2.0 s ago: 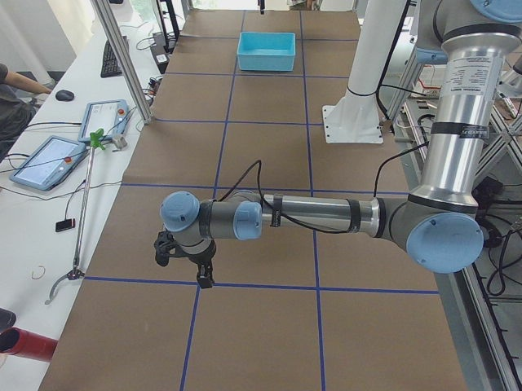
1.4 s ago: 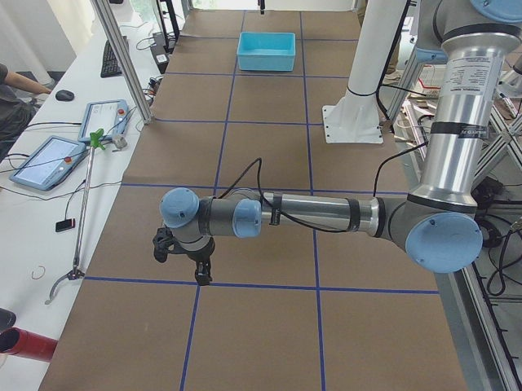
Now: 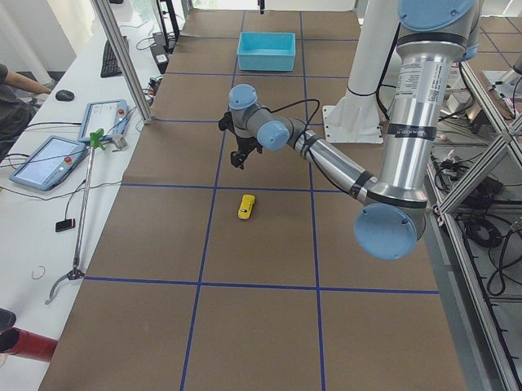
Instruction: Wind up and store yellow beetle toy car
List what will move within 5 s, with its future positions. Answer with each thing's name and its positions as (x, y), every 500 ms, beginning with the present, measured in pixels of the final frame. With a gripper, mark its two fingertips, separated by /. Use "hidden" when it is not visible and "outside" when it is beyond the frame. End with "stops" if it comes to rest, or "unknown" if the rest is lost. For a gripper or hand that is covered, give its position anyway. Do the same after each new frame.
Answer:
robot's left gripper: (239, 170)/(255, 156) (255, 158)/(273, 146) (251, 160)/(272, 155) (245, 165)/(267, 164) (242, 173)/(264, 174) (238, 181)/(260, 181) (239, 181)/(260, 182) (238, 181)/(258, 184) (239, 185)/(259, 189) (238, 189)/(259, 193) (238, 191)/(259, 196)

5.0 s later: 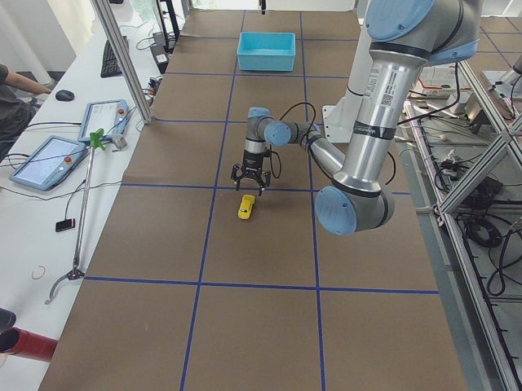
yellow beetle toy car: (246, 206) (246, 206) (246, 206) (246, 206) (246, 206) (246, 206) (244, 203) (236, 194) (236, 198) (240, 208) (242, 215)
robot's left gripper: (238, 191)/(259, 196) (239, 194)/(259, 200) (239, 197)/(258, 202) (239, 199)/(258, 204) (240, 200)/(258, 205) (241, 202)/(256, 205) (242, 201)/(253, 204) (229, 188)/(241, 191) (230, 193)/(242, 196) (233, 202)/(245, 204) (238, 212)/(250, 213)

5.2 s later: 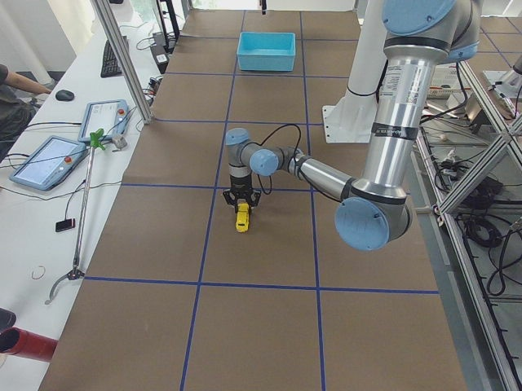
yellow beetle toy car: (242, 218) (243, 221) (244, 224) (246, 228) (248, 232) (249, 236) (249, 238) (251, 242) (251, 245) (252, 248) (252, 253)
robot's left gripper: (238, 213)/(249, 214) (238, 216)/(250, 217) (240, 219)/(252, 220) (241, 223)/(253, 224) (243, 227)/(255, 229) (245, 230)/(257, 231) (245, 233)/(257, 234) (246, 237)/(259, 238) (247, 240)/(259, 242) (248, 243)/(260, 245) (248, 247)/(260, 248)

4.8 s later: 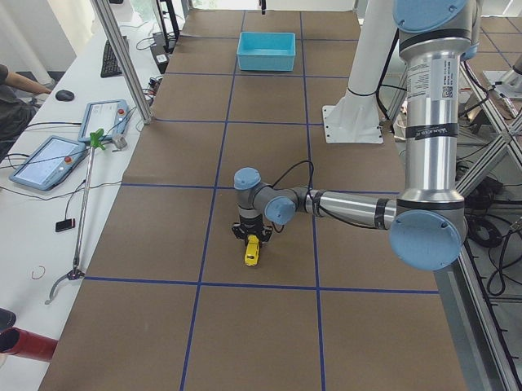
yellow beetle toy car: (252, 250) (252, 256) (252, 260) (252, 263) (254, 260) (262, 231) (272, 196) (286, 146) (296, 111) (299, 99) (302, 89)
robot's left gripper: (248, 244)/(260, 246) (248, 250)/(260, 251) (248, 254)/(260, 255) (248, 256)/(261, 258) (248, 260)/(260, 262) (244, 259)/(263, 263) (240, 258)/(263, 263) (240, 260)/(263, 264) (232, 267)/(256, 270) (214, 274)/(242, 274) (209, 268)/(232, 254)

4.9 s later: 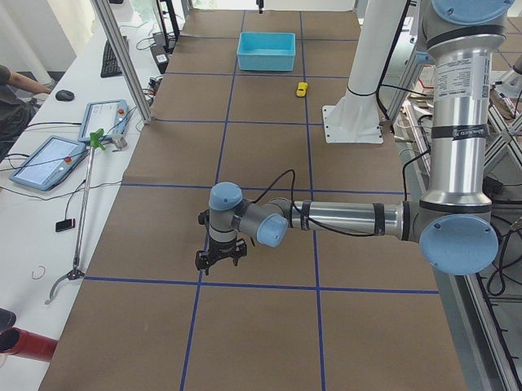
robot's left gripper: (208, 272)/(233, 262) (206, 260)/(219, 238) (203, 274)/(211, 246) (225, 279)/(230, 250) (226, 285)/(230, 256) (227, 291)/(231, 261) (232, 296)/(236, 267) (238, 298)/(240, 268) (238, 286)/(240, 257) (236, 290)/(242, 260) (241, 289)/(246, 259)
robot's right gripper: (261, 15)/(258, 7) (256, 15)/(251, 7) (253, 24)/(245, 19) (255, 30)/(244, 27) (270, 39)/(256, 37) (283, 52)/(269, 50) (297, 72)/(283, 68) (310, 81)/(295, 77) (313, 85)/(298, 81) (309, 88)/(294, 83) (307, 92)/(294, 87)

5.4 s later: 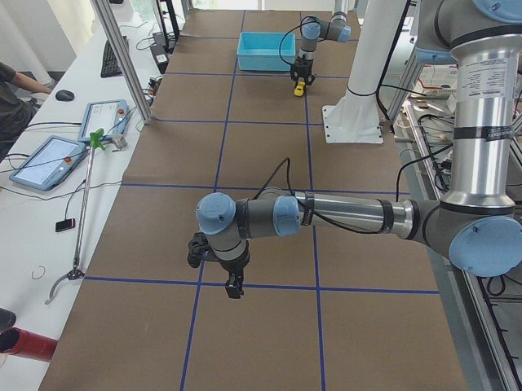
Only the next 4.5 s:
yellow beetle toy car: (299, 89) (286, 73) (273, 59) (267, 55) (261, 52) hidden hidden hidden hidden hidden
robot's right gripper: (304, 92)/(295, 88) (294, 82)/(287, 79) (275, 59)/(269, 56) (266, 42)/(260, 39) (263, 40)/(257, 37) (264, 39)/(254, 34) (260, 25)/(251, 20) (257, 7)/(253, 1) (253, 2)/outside (252, 2)/outside

